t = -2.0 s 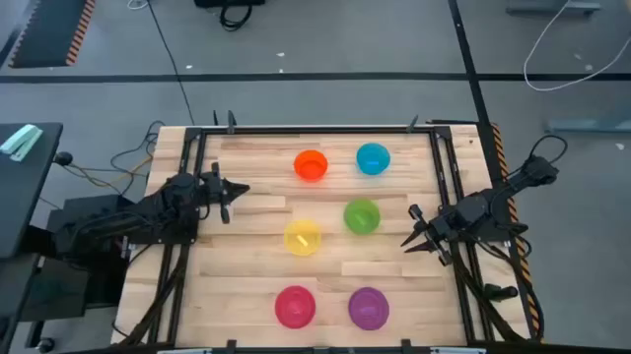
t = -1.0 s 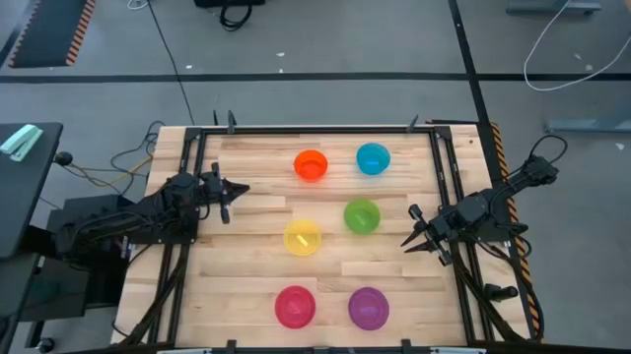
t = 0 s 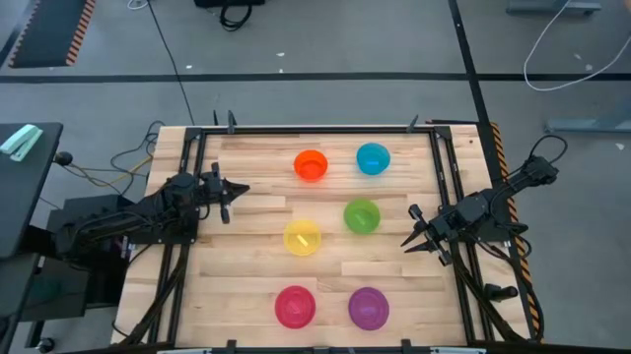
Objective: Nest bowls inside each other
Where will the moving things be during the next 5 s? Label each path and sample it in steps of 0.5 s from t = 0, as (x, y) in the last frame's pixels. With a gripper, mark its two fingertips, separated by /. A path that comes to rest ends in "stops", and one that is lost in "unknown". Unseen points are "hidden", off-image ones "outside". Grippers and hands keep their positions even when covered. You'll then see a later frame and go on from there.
robot's left gripper: (249, 186)/(250, 188) (249, 186)/(250, 187) (249, 181)/(249, 182) (249, 183)/(249, 185) (249, 180)/(250, 184) (262, 182)/(262, 184) stops
robot's right gripper: (404, 252)/(400, 246) (404, 252)/(400, 246) (405, 250)/(401, 245) (398, 221)/(396, 215) (398, 184)/(400, 178) (388, 169)/(392, 165) (388, 158)/(393, 154) (387, 153)/(392, 150) (384, 148)/(389, 146) (383, 154)/(388, 152) (385, 153)/(387, 153)

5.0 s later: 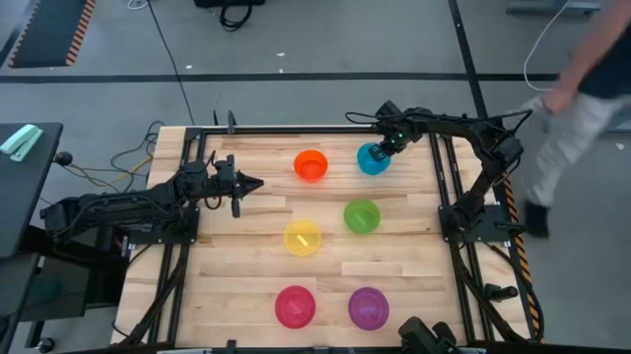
blue bowl: (373, 158) (369, 158) (362, 169) (363, 195) (363, 216) stops
robot's left gripper: (264, 181)/(264, 183) (264, 181)/(264, 182) (264, 183)/(264, 185) (263, 184)/(264, 185) (263, 184)/(264, 185) (263, 184)/(264, 185) (263, 184)/(264, 185) (263, 184)/(264, 184) (260, 172)/(261, 174) (268, 172)/(269, 175) (283, 169)/(284, 171)
robot's right gripper: (385, 153)/(387, 153) (380, 150)/(380, 150) (371, 159)/(371, 159) (371, 179)/(371, 179) (371, 207)/(371, 207) (369, 195)/(369, 195) (367, 203)/(367, 203) (365, 205)/(365, 204) (363, 205)/(365, 201) (363, 203)/(366, 198) (358, 192)/(360, 187)

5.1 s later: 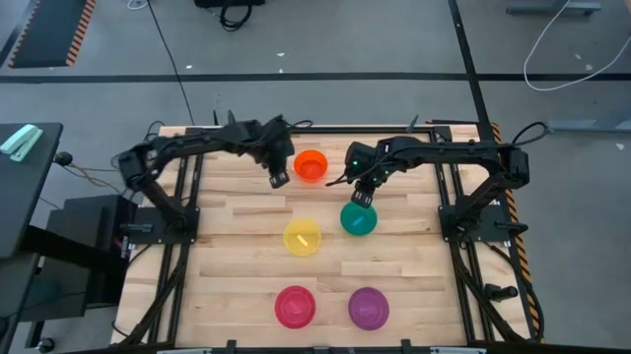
orange bowl: (311, 165) (311, 165) (311, 165) (309, 165) (305, 163) (299, 161) (296, 159) hidden (304, 228) (305, 228) (310, 233)
robot's left gripper: (286, 169)/(287, 171) (301, 166)/(302, 169) (306, 169)/(307, 173) (306, 178)/(307, 182) (302, 169)/(304, 173) (298, 170)/(299, 170) (299, 185)/(299, 185) (298, 223)/(298, 223) (303, 247)/(303, 248) (305, 247)/(305, 247) (315, 250)/(316, 253)
robot's right gripper: (358, 191)/(361, 186) (365, 201)/(367, 195) (378, 211)/(381, 205) (380, 213)/(383, 207) (379, 213)/(381, 207) (379, 211)/(381, 205) (379, 211)/(381, 205) (380, 218)/(382, 212) stops

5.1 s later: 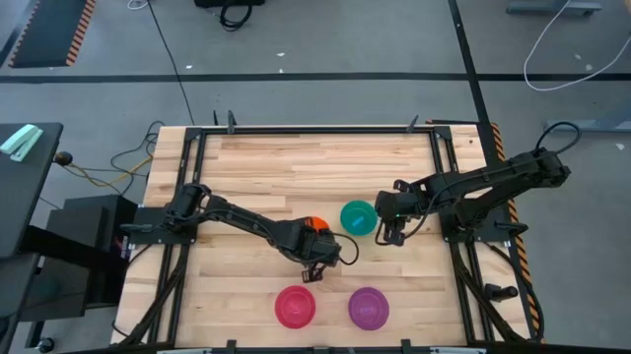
blue bowl: (359, 218) (359, 218) (359, 218) (359, 218) (359, 218) (359, 218) (360, 217) (355, 217) (339, 222) (325, 231) (319, 232)
green bowl: (359, 218) (359, 218) (359, 218) (359, 218) (359, 218) (359, 218) (360, 217) (355, 218) (339, 223) (325, 232) (319, 232)
robot's left gripper: (315, 249)/(316, 253) (324, 249)/(325, 253) (316, 225)/(317, 230) (311, 197)/(313, 201) (303, 189)/(305, 193) (296, 188)/(298, 191) (294, 189)/(296, 192) (288, 184)/(289, 187) (281, 174)/(282, 176) (277, 169)/(278, 171) (267, 165)/(268, 166)
robot's right gripper: (382, 222)/(384, 215) (382, 216)/(383, 210) (377, 210)/(379, 205) (372, 206)/(374, 201) (368, 206)/(370, 201) (368, 210)/(370, 205) (366, 206)/(366, 205) (360, 201)/(360, 201) (341, 206)/(341, 206) (325, 217)/(325, 217) (312, 216)/(312, 215)

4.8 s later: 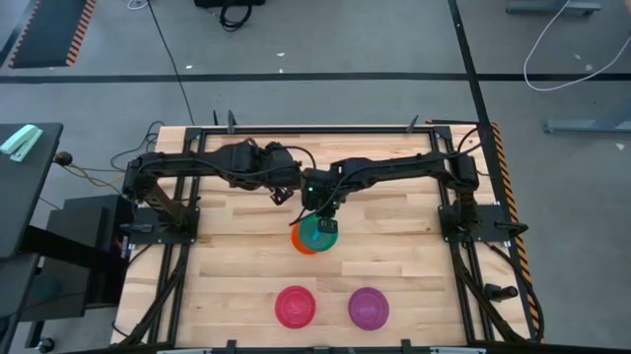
blue bowl: (318, 233) (319, 230) (320, 228) (324, 225) (329, 222) stops
green bowl: (318, 233) (319, 230) (320, 228) (324, 225) (329, 222) stops
orange bowl: (310, 237) (315, 233) (320, 229) (324, 226) (329, 223) stops
yellow bowl: (310, 238) (315, 233) (320, 229) (324, 226) (329, 223) stops
pink bowl: (295, 307) (295, 307) (295, 307) (295, 307) (295, 307) (295, 307) (295, 307) (296, 308) (300, 313) (305, 318) (308, 319)
robot's left gripper: (272, 167)/(273, 168) (261, 160)/(262, 161) (260, 163)/(261, 164) (259, 166)/(260, 167) (259, 169)/(260, 170) (275, 222)/(276, 224) (289, 263)/(290, 264) (282, 282)/(282, 284) (286, 292)/(286, 294) (285, 290)/(286, 291) (293, 298)/(293, 300)
robot's right gripper: (317, 216)/(317, 216) (312, 219)/(312, 219) (325, 212)/(325, 212) (333, 207)/(333, 206) (338, 206)/(338, 202) (348, 211)/(349, 206) (373, 226)/(373, 220) (383, 231)/(384, 225) (381, 231)/(382, 226) (380, 232)/(381, 226) (377, 235)/(378, 230)

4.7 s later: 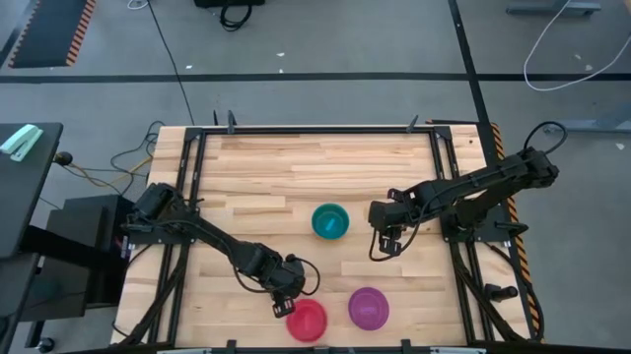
purple bowl: (369, 309) (369, 309) (369, 309) (369, 309) (369, 309) (369, 309) (370, 303) (371, 298) (372, 292) (349, 255) (334, 208)
robot's left gripper: (287, 292)/(287, 294) (297, 299)/(298, 300) (289, 277)/(290, 279) (285, 261)/(286, 263) (279, 239)/(279, 239) (278, 222)/(279, 223) (279, 213)/(279, 214) (279, 215)/(279, 216) (278, 218)/(279, 218) (277, 225)/(278, 226) (276, 224)/(277, 225)
robot's right gripper: (380, 232)/(381, 226) (376, 251)/(376, 246) (383, 270)/(383, 264) (384, 290)/(384, 285) (381, 292)/(380, 286) (377, 291)/(376, 285) (376, 293)/(376, 288) (371, 285)/(371, 284) (368, 274)/(368, 273) (346, 237)/(346, 237) (337, 193)/(337, 193)

